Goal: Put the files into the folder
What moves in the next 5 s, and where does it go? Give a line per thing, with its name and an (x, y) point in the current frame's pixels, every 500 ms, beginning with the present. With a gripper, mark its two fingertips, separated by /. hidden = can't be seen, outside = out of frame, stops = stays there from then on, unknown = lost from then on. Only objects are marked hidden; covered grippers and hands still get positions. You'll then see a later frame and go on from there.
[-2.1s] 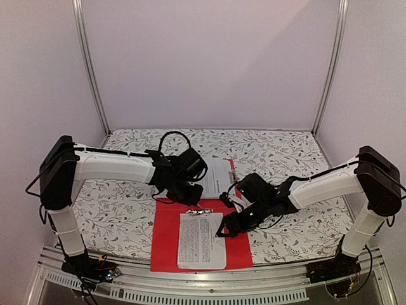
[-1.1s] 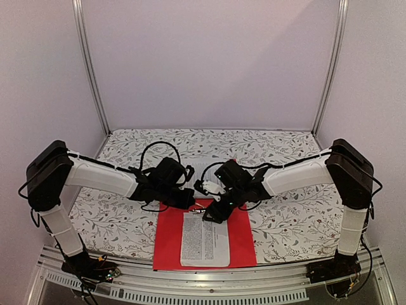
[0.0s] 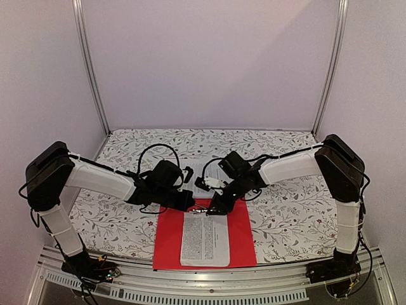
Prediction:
small printed paper stack: (205, 239) (202, 240) (201, 240) (200, 240) (199, 240) (197, 240) (196, 240) stops

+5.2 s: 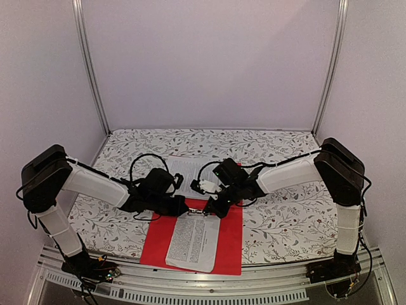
small printed paper stack: (193, 242) (193, 242) (192, 241) (192, 241) (191, 241) (190, 240) (190, 240) (190, 240) (189, 238) (188, 236) (187, 234)
large printed paper sheets: (200, 177) (201, 177) (202, 177) (202, 177) (204, 177) (206, 177) (207, 177) (207, 177) (210, 177) stops

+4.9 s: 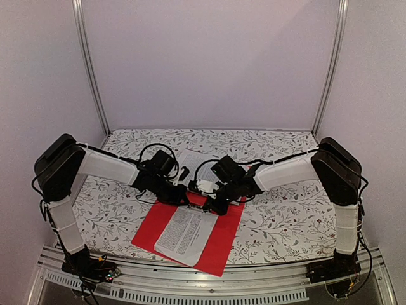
red folder: (198, 207) (198, 205) (198, 206) (197, 207) (200, 214) (204, 214) (208, 218) (203, 217) (204, 214) stops
small printed paper stack: (187, 234) (186, 233) (187, 234) (188, 235) (192, 242) (195, 242) (195, 246) (193, 245) (197, 240) stops
large printed paper sheets: (211, 175) (212, 175) (212, 175) (208, 175) (211, 182) (216, 181) (227, 182) (215, 184) stops
left gripper: (186, 205)/(190, 203) (187, 203)/(190, 201) (187, 203)/(190, 201) (186, 187)/(190, 184) (169, 178)/(172, 176) (184, 175)/(188, 173) (181, 178)/(190, 173) (178, 179)/(189, 174) stops
right gripper: (202, 208)/(205, 211) (202, 208)/(205, 210) (202, 208)/(205, 210) (202, 209)/(205, 212) (207, 215)/(210, 217) (212, 215)/(215, 217) (216, 222)/(219, 225) (210, 214)/(213, 216) (214, 212)/(218, 214) (221, 207)/(224, 209) (240, 194)/(245, 196)

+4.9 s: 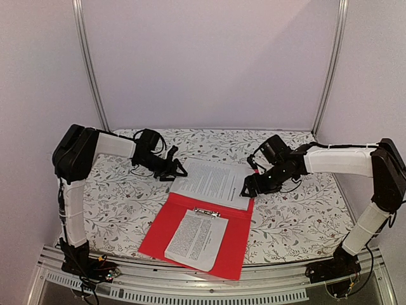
red folder: (204, 214) (203, 211) (203, 207) (204, 200) (205, 196) (226, 212) (241, 218) (254, 227) (259, 232) (259, 240) (258, 241)
small printed paper stack: (197, 240) (197, 239) (200, 237) (205, 233) (220, 228) (239, 244) (245, 246) (257, 242) (261, 243) (261, 247) hidden
large printed paper sheets: (213, 184) (211, 181) (207, 176) (202, 169) (197, 159) (220, 174) (245, 183) (257, 195) hidden hidden hidden
left gripper: (176, 180)/(188, 175) (173, 181)/(187, 175) (169, 181)/(184, 177) (163, 179)/(179, 174) (167, 175)/(176, 170) (195, 199)/(200, 190) (207, 222)/(210, 215) (212, 234)/(215, 220) (205, 253)/(207, 230) (198, 264)/(200, 236) (200, 245)/(205, 232)
right gripper: (240, 194)/(244, 196) (236, 194)/(248, 197) (235, 190)/(248, 193) (238, 185)/(252, 188) (248, 174)/(261, 179) (257, 167)/(269, 174) (268, 165)/(277, 173) (265, 165)/(278, 172) (266, 165)/(278, 172) (265, 169)/(279, 175) (266, 182)/(280, 187)

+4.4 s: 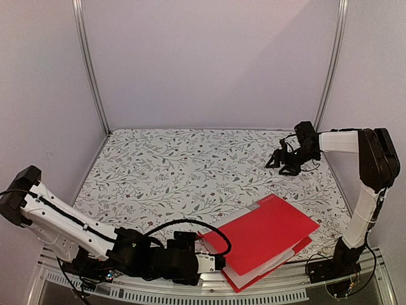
red folder: (259, 240) (258, 241) (256, 242) (252, 245) (245, 243) (243, 242) (242, 243) (239, 239) (232, 228) (225, 218) (221, 207)
left gripper: (197, 267)/(199, 236) (200, 247)/(204, 232) (203, 235)/(209, 230) (205, 230)/(210, 226) (208, 228)/(213, 224) (211, 228)/(216, 225) (212, 225)/(217, 222) (210, 220)/(214, 218) (206, 211)/(215, 210) (203, 203)/(214, 202) (194, 193)/(207, 191)
right gripper: (265, 167)/(278, 173) (266, 180)/(280, 186) (265, 192)/(279, 196) (260, 197)/(272, 200) (242, 190)/(251, 193) (239, 193)/(247, 195) (243, 199)/(247, 199) (238, 192)/(241, 193) (228, 181)/(231, 182) (222, 172)/(225, 173) (228, 169)/(234, 171)

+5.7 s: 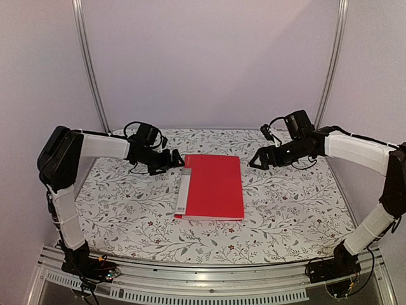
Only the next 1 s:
left gripper: (170, 170)/(185, 165) (148, 165)/(151, 151) (132, 169)/(134, 148)
right gripper: (249, 165)/(263, 169) (266, 156)/(276, 168) (277, 151)/(282, 167)

